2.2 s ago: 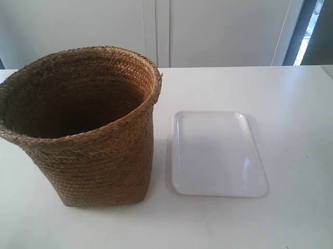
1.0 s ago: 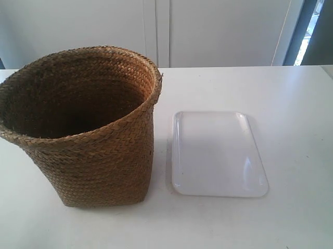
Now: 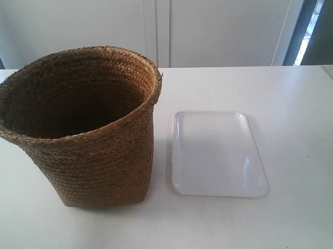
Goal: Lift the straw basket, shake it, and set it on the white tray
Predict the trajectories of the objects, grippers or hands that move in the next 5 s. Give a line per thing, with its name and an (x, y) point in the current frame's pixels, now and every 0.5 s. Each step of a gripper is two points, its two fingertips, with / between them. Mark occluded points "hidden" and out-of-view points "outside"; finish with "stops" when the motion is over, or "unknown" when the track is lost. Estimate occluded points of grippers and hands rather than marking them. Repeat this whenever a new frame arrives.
woven straw basket: (83, 125) (83, 125) (83, 125) (83, 125) (83, 124) (87, 109) (111, 64) (117, 71) (112, 102) (119, 97) (126, 93)
robot's left gripper: outside outside/(0, 23) outside (3, 60)/(39, 55) (17, 105)/(51, 101) (41, 107)/(50, 105) (66, 40)/(75, 39) (74, 53)/(84, 53) (49, 90)/(59, 91) (47, 82)/(57, 83) (51, 68)/(61, 68)
robot's right gripper: outside (243, 16)/(243, 16) (170, 65)/(172, 65) (136, 68)/(171, 66) (132, 102)/(164, 99) (139, 106)/(155, 105) (161, 42)/(177, 37) (192, 36)/(209, 31) (170, 79)/(186, 72) (190, 75)/(205, 65) (194, 67)/(209, 58)

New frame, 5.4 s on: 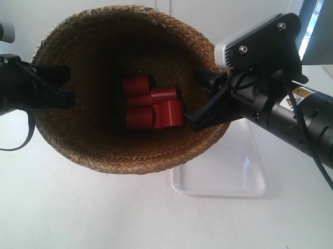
woven straw basket: (131, 90) (131, 89) (131, 98) (138, 100) (142, 103) (148, 86) (142, 91) (132, 95) (135, 95) (132, 82) (136, 90)
robot's left gripper: (60, 64)/(70, 65) (61, 62)/(71, 63) (60, 74)/(70, 78) (85, 79)/(95, 81) (96, 70)/(107, 76) (95, 61)/(107, 64) (79, 56)/(92, 60) (69, 63)/(83, 67) (66, 61)/(80, 65) (69, 65)/(83, 68) (73, 62)/(86, 66)
robot's right gripper: (198, 75)/(214, 66) (202, 68)/(219, 62) (190, 79)/(208, 70) (194, 75)/(210, 70) (187, 49)/(208, 40) (201, 40)/(221, 34) (199, 41)/(221, 33) (192, 63)/(211, 57) (198, 58)/(219, 50) (195, 60)/(214, 53) (204, 60)/(223, 53)

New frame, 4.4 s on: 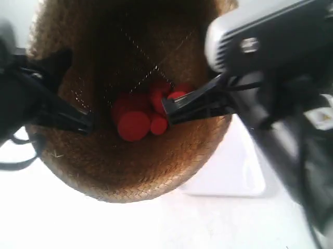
woven straw basket: (131, 80) (135, 89) (139, 97) (144, 105) (158, 103) (150, 110) (161, 103) (161, 105) (148, 110) (151, 117) (153, 108)
robot's left gripper: (50, 43)/(66, 47) (73, 61)/(85, 65) (72, 56)/(85, 60) (78, 67)/(90, 71) (90, 74)/(102, 78) (76, 60)/(90, 66) (92, 69)/(104, 72) (83, 72)/(95, 75) (76, 74)/(89, 79) (88, 96)/(99, 99) (84, 86)/(95, 89)
robot's right gripper: (200, 35)/(222, 25) (203, 59)/(223, 52) (213, 51)/(232, 44) (217, 65)/(235, 58) (230, 62)/(247, 56) (224, 56)/(244, 48) (236, 44)/(253, 39) (236, 69)/(252, 63) (223, 75)/(238, 69) (225, 68)/(240, 63) (225, 54)/(241, 49)

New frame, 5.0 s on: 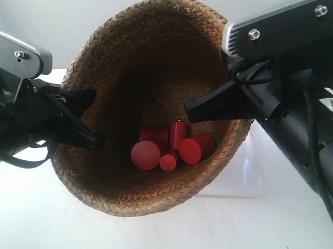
woven straw basket: (153, 108) (148, 117) (163, 104) (180, 75) (189, 54) (190, 50) (188, 52) (189, 57) (191, 73) (191, 84) (189, 90)
robot's left gripper: (84, 86)/(95, 89) (83, 77)/(95, 82) (104, 85)/(115, 89) (111, 76)/(123, 79) (125, 17)/(136, 19) (124, 19)/(134, 21) (123, 23)/(134, 25) (124, 23)/(135, 26) (145, 52)/(155, 53) (142, 75)/(151, 76) (141, 76)/(151, 78)
robot's right gripper: (225, 54)/(241, 49) (221, 58)/(238, 51) (227, 59)/(242, 54) (247, 51)/(263, 46) (262, 11)/(277, 4) (252, 26)/(265, 19) (252, 28)/(265, 22) (250, 28)/(263, 22) (251, 29)/(264, 23) (249, 34)/(262, 29) (250, 20)/(263, 18)

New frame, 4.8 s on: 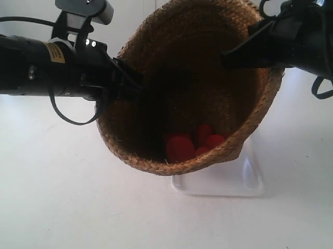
woven straw basket: (191, 86) (187, 97) (183, 108) (181, 113) (203, 85) (212, 90) (217, 93) (219, 96) stops
robot's left gripper: (141, 76)/(151, 77) (140, 78)/(149, 80) (137, 93)/(146, 95) (138, 89)/(147, 92) (151, 49)/(161, 49) (158, 58)/(168, 56) (163, 69)/(172, 67) (153, 68)/(186, 59) (117, 36)/(160, 32) (99, 51)/(101, 51) (74, 98)/(76, 99)
robot's right gripper: (249, 34)/(262, 29) (212, 16)/(223, 15) (224, 70)/(231, 69) (232, 75)/(239, 75) (255, 57)/(263, 56) (272, 54)/(279, 52) (270, 57)/(276, 55) (252, 58)/(291, 45) (262, 4)/outside outside (306, 53)/(306, 53)

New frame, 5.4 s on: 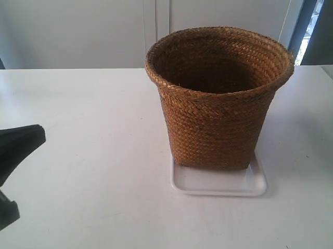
robot's left gripper: (44, 131)/(46, 132) (43, 142)/(45, 143) (1, 157)/(3, 158) outside outside outside stops

